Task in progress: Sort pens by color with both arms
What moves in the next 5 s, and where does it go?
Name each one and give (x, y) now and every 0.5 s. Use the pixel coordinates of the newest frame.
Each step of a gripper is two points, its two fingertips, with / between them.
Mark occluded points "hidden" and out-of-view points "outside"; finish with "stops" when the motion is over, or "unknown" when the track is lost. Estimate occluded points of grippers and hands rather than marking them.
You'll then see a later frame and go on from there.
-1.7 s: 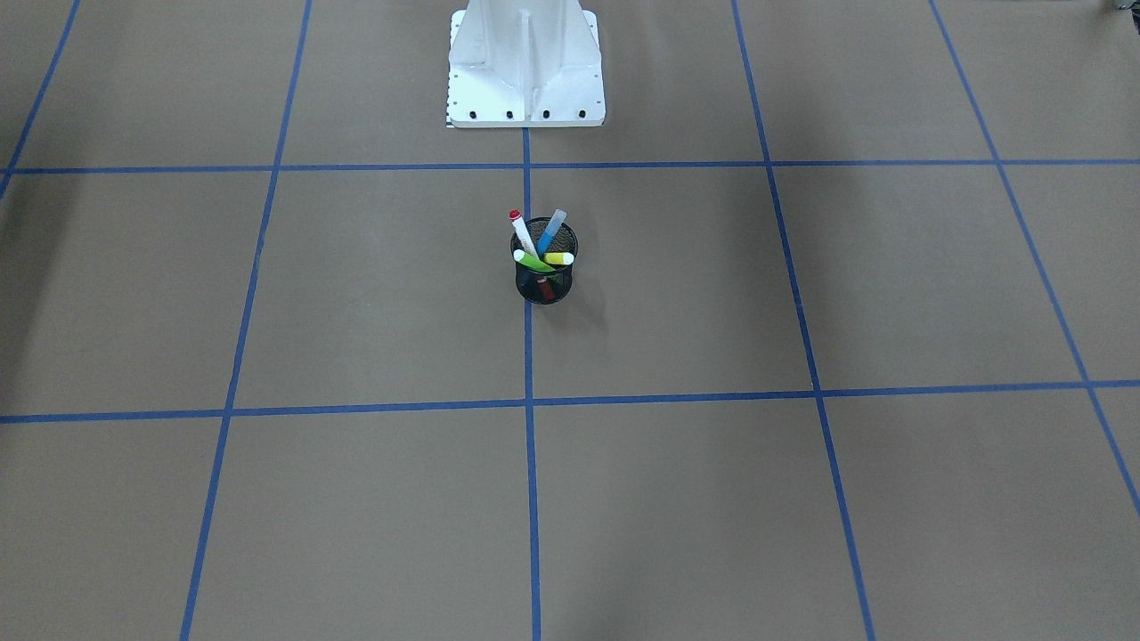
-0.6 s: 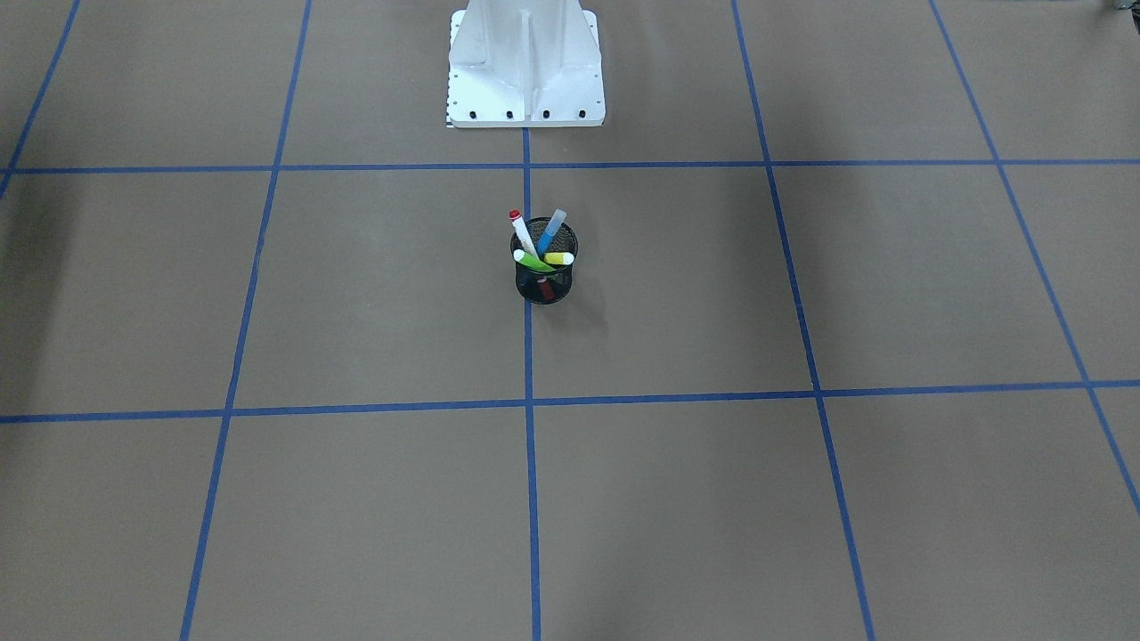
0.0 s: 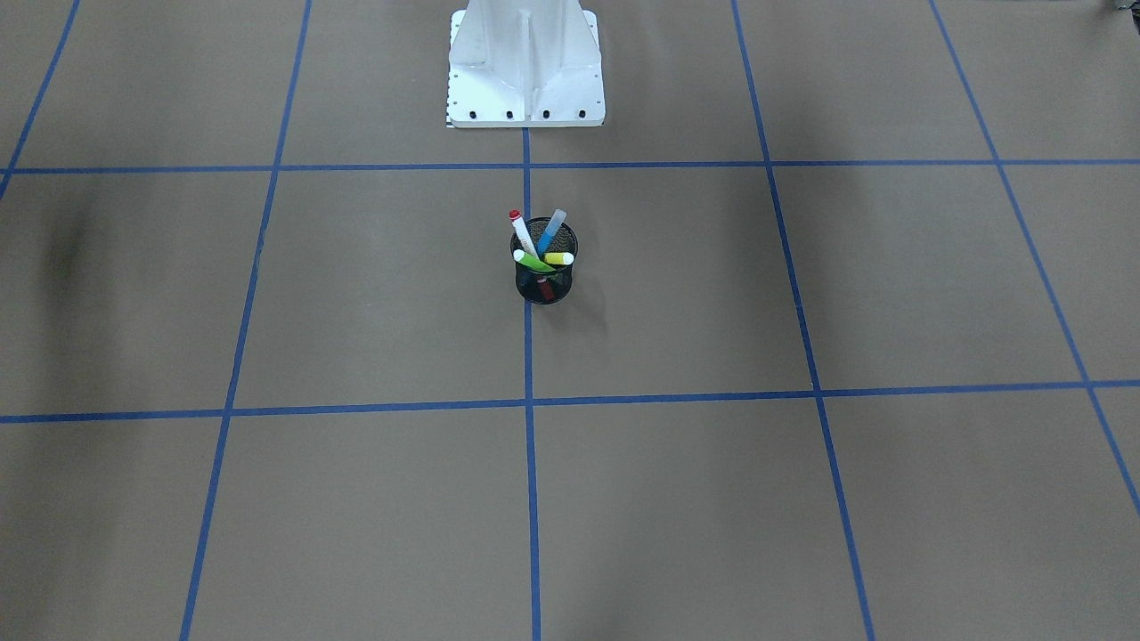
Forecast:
robot's right gripper: outside (100, 331)/(31, 325) (270, 295)/(200, 281) (395, 266)/(332, 242) (443, 231)/(388, 194) (503, 220)/(450, 179) (579, 245)/(523, 210) (607, 224)/(552, 193) (591, 222)/(540, 190) (582, 226)/(537, 196) (575, 227)/(532, 199)

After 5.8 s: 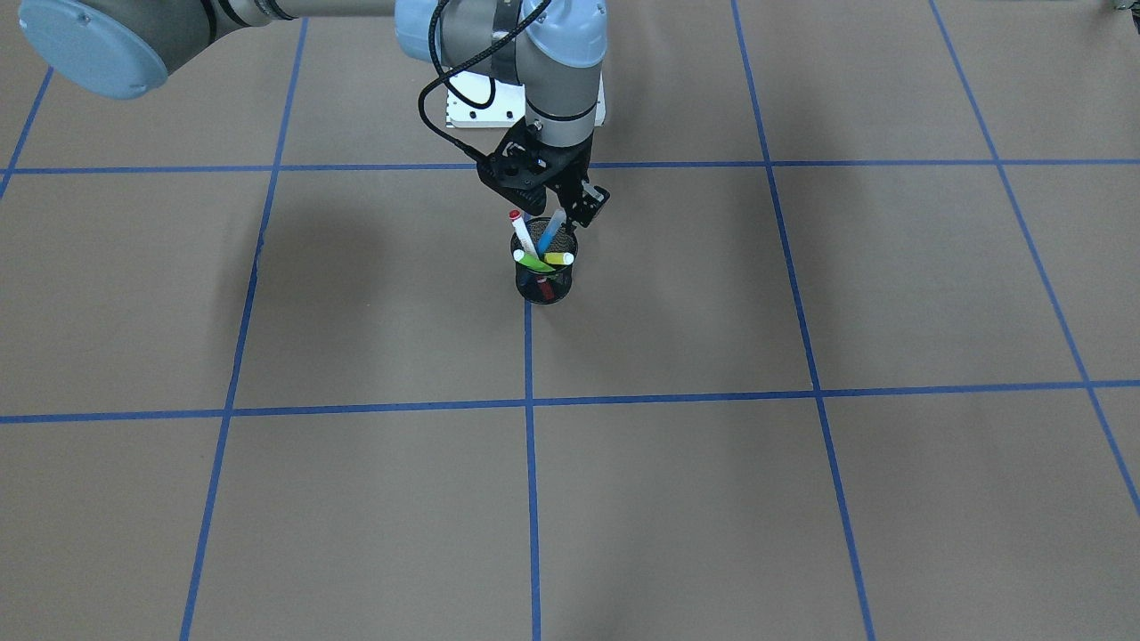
blue pen: (543, 247) (543, 247) (543, 247) (543, 246) (538, 230) (533, 211) (527, 193) (508, 222) (485, 266) (461, 309) (452, 338)
robot's left gripper: outside outside outside outside outside outside outside outside/(1088, 228) (963, 250)/(894, 236) (797, 222)/(729, 216) (715, 204)/(646, 200)
robot's right gripper: (571, 233)/(539, 212) (572, 231)/(545, 213) (569, 229)/(549, 216) (564, 227)/(552, 219) (565, 219)/(555, 213) (561, 189)/(552, 183) (548, 158)/(538, 152) (522, 164)/(510, 158) (462, 214)/(449, 210) (464, 273)/(451, 271) (462, 320)/(449, 320)

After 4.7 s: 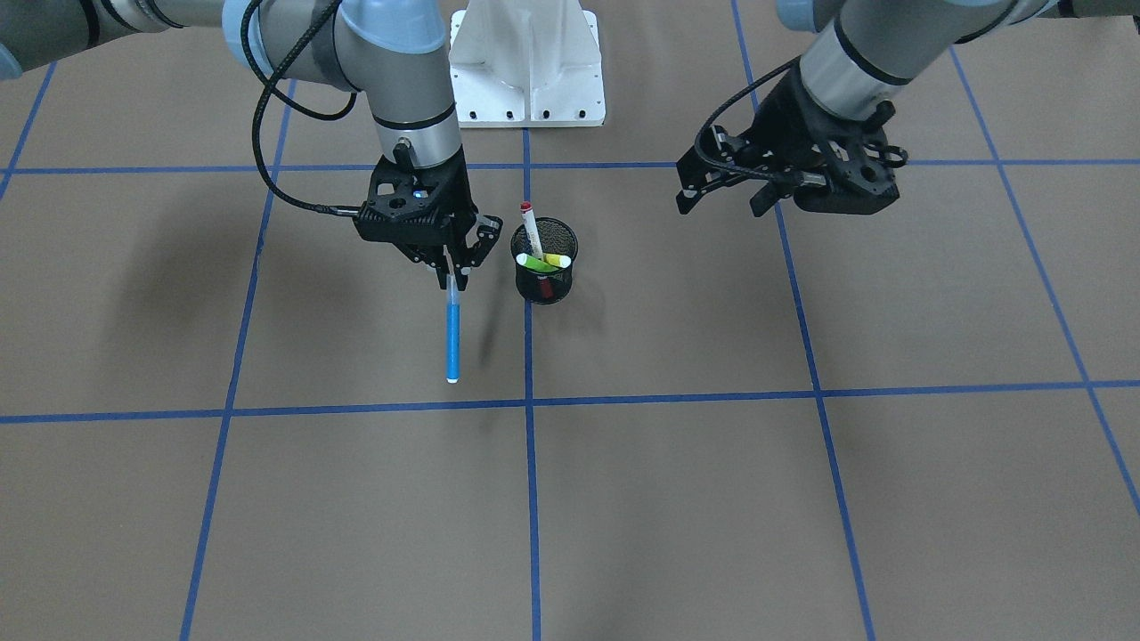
blue pen: (452, 326) (451, 345) (450, 363) (449, 374) stops
robot's left gripper: (753, 214)/(684, 209) (700, 202)/(631, 197) (672, 202)/(603, 199) (663, 201)/(596, 203) (657, 188)/(590, 201) (612, 206)/(549, 226) (580, 225)/(519, 246) (566, 217)/(510, 236) (561, 212)/(511, 228) (550, 213)/(516, 223) (548, 211)/(516, 219)
robot's right gripper: (461, 288)/(448, 287) (465, 330)/(453, 329) (468, 332)/(453, 332) (485, 322)/(429, 326) (466, 292)/(398, 301) (405, 276)/(330, 289) (387, 270)/(311, 285) stops

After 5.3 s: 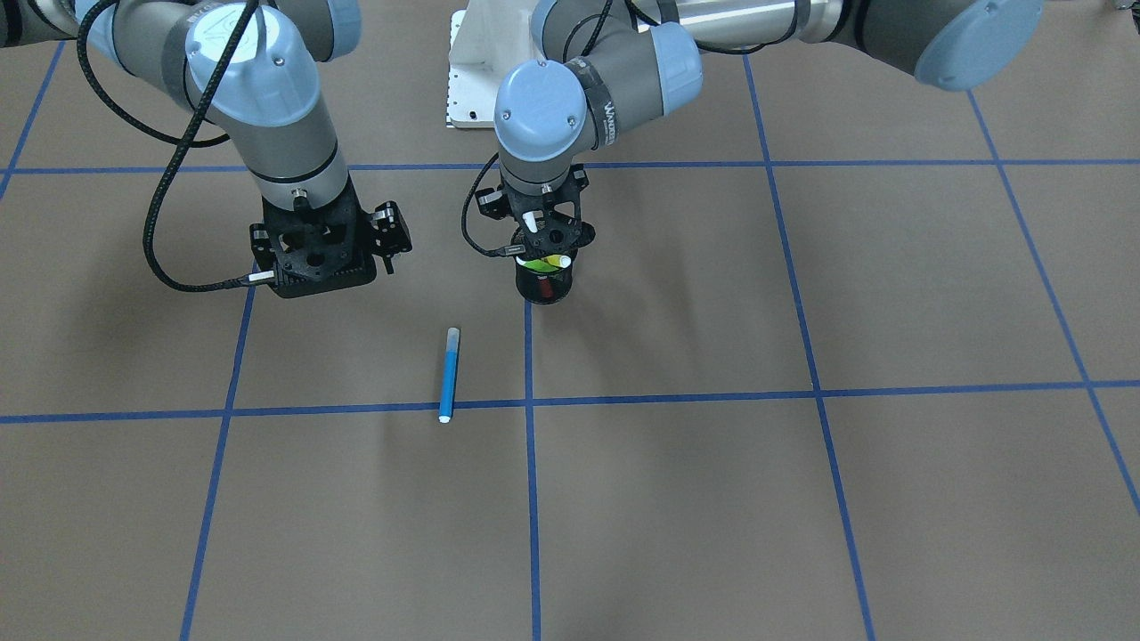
red and white marker: (538, 251) (539, 251) (539, 251) (539, 247) (536, 221) (532, 206) (529, 287) (526, 367) (514, 379) (504, 381) (506, 372)
robot's left gripper: (545, 208)/(515, 216) (540, 209)/(519, 214) (537, 210)/(521, 213) (533, 207)/(521, 209) (531, 177)/(519, 178) (530, 137)/(517, 138) (544, 208)/(530, 207) (542, 306)/(528, 304) (517, 340)/(503, 339) (506, 333)/(488, 331) (501, 323)/(479, 319)
robot's right gripper: (386, 271)/(310, 285) (386, 272)/(309, 286) (386, 272)/(309, 286) (385, 272)/(308, 287) (385, 272)/(309, 287) (385, 272)/(309, 286) (388, 271)/(312, 284) (393, 268)/(316, 281) (395, 266)/(319, 279) (406, 275)/(330, 287) (409, 276)/(334, 289)

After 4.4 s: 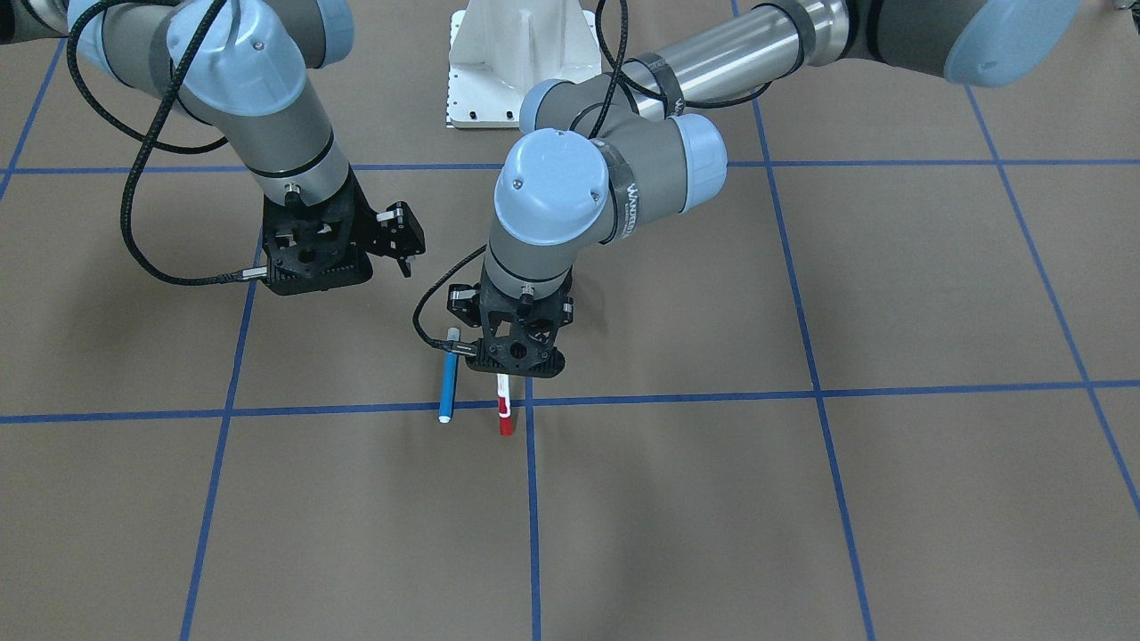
robot's left gripper: (508, 336)/(492, 335) (499, 322)/(479, 319) (541, 324)/(518, 321) (653, 286)/(630, 281) (729, 266)/(706, 260) (773, 277)/(750, 270) (789, 275)/(765, 269) stops
robot's right gripper: (404, 273)/(328, 286) (409, 276)/(334, 289) (426, 281)/(351, 293) (485, 294)/(413, 295) (515, 302)/(454, 278) (516, 316)/(468, 278) (536, 277)/(491, 239) (544, 272)/(504, 236) (543, 278)/(511, 247) (538, 275)/(513, 250) (523, 281)/(502, 259)

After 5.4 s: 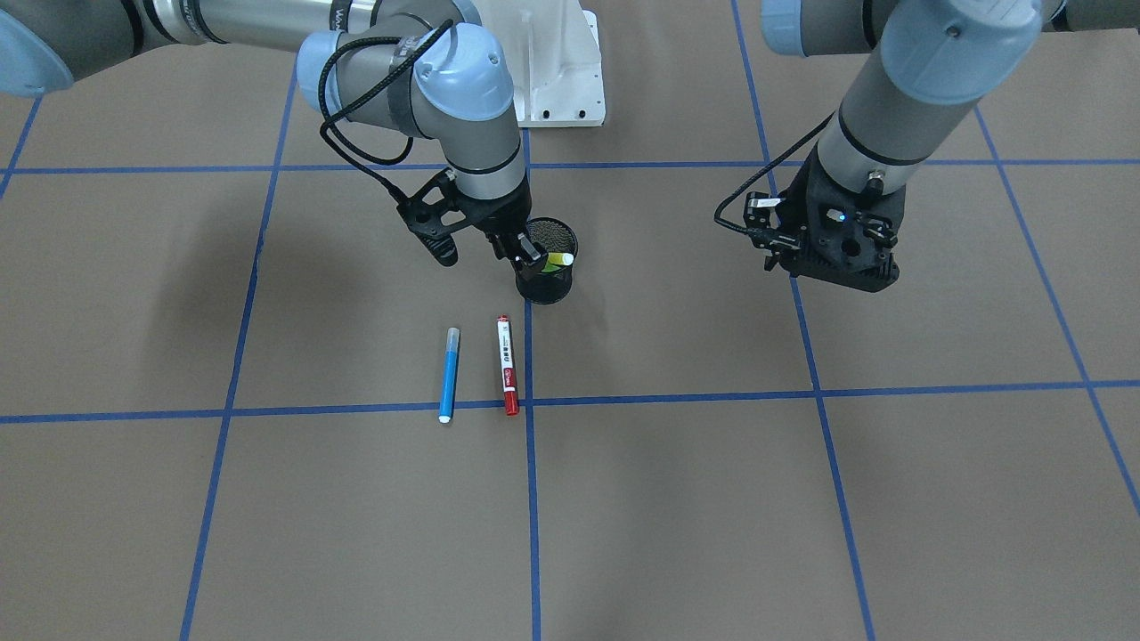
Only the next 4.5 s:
green pen: (540, 265) (542, 265) (544, 264) (545, 260) (547, 256) (539, 258) (530, 259) (523, 263) (516, 282) (513, 292)
robot's right gripper: (525, 280)/(504, 258) (528, 278)/(507, 256) (526, 275)/(510, 258) (523, 269)/(515, 260) (526, 261)/(518, 253) (515, 246)/(507, 238) (498, 263)/(490, 254) (495, 261)/(486, 252) (491, 285)/(479, 280) (515, 316)/(501, 313)

